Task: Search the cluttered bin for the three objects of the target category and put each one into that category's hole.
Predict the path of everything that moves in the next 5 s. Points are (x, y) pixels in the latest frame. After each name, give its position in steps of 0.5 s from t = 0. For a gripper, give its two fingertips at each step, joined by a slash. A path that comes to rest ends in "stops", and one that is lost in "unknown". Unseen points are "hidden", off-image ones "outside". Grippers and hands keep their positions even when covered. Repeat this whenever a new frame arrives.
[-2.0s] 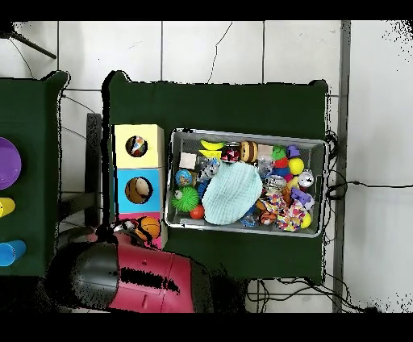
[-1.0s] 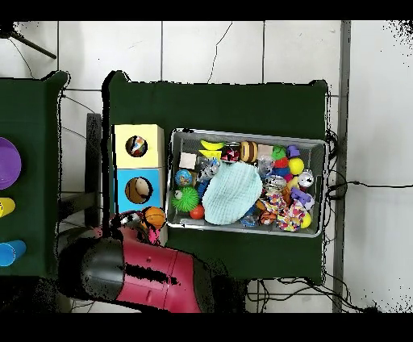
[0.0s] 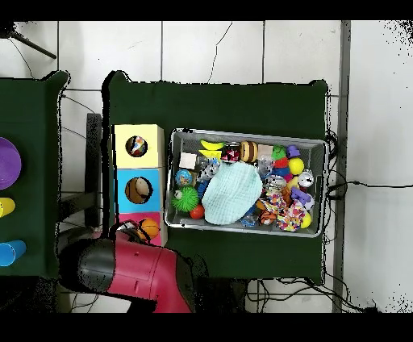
small orange basketball: (149, 228) (145, 230) (148, 223) (150, 226) (141, 231) (134, 235) (140, 233) (140, 233) (139, 233) (141, 234) (144, 236)
gripper: (145, 232)/(149, 238) (138, 234)/(141, 240) (145, 225)/(148, 231) (147, 228)/(150, 233) (137, 233)/(140, 239) (128, 237)/(131, 243) (135, 234)/(138, 240) (135, 233)/(139, 242) (133, 230)/(139, 243) (131, 231)/(137, 244) (123, 239)/(129, 252)

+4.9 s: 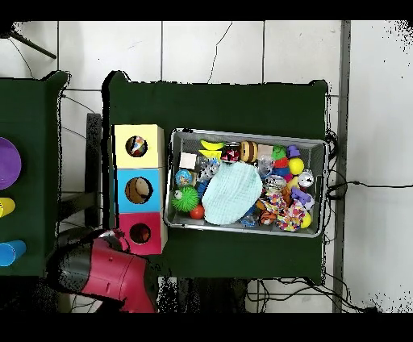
gripper: (126, 235)/(132, 248) (122, 240)/(128, 254) (145, 225)/(150, 239) (168, 214)/(172, 228) (175, 214)/(179, 227) (182, 213)/(186, 226) (186, 212)/(191, 224) (185, 204)/(191, 216) (188, 190)/(193, 203) (202, 183)/(207, 196) (214, 185)/(219, 197)

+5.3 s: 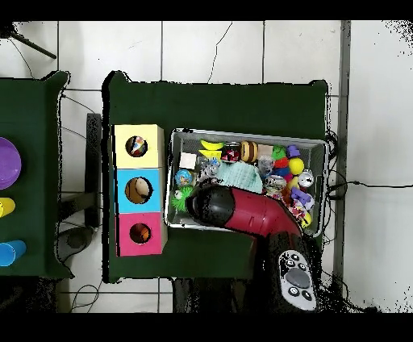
gripper: (216, 187)/(222, 199) (234, 198)/(240, 210) (258, 204)/(264, 216) (257, 209)/(264, 220) (254, 213)/(261, 223) (264, 222)/(270, 232) (272, 233)/(279, 243) (268, 238)/(275, 247) (262, 244)/(269, 253) (261, 246)/(268, 255) (263, 242)/(271, 250)

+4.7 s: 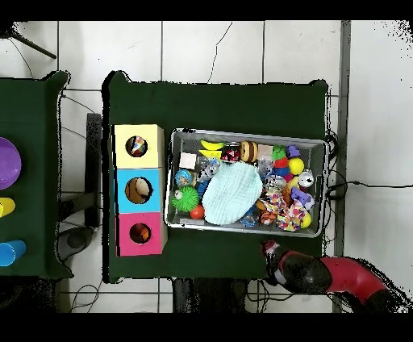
gripper: (262, 244)/(269, 253) (264, 239)/(272, 248) (269, 239)/(277, 247) (273, 239)/(281, 247) (277, 236)/(285, 244) (279, 236)/(287, 243) (284, 237)/(293, 244) (286, 237)/(294, 245) (286, 237)/(294, 245) (286, 237)/(295, 246) (290, 236)/(299, 245)

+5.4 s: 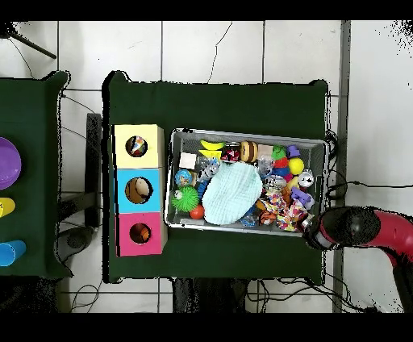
gripper: (297, 225)/(306, 234) (301, 219)/(310, 228) (303, 216)/(312, 225) (303, 215)/(313, 224) (309, 214)/(319, 224) (311, 212)/(322, 222) (309, 209)/(319, 219) (311, 207)/(321, 217) (313, 197)/(324, 208) (303, 189)/(313, 199) (284, 186)/(294, 195)

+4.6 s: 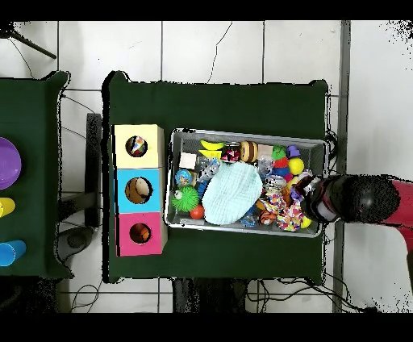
gripper: (298, 189)/(308, 199) (281, 185)/(291, 194) (273, 179)/(283, 187) (277, 183)/(287, 192) (291, 189)/(300, 199) (288, 190)/(297, 200) (268, 190)/(278, 199) (268, 192)/(276, 200) (284, 196)/(292, 206) (286, 199)/(294, 208) (278, 200)/(288, 209)

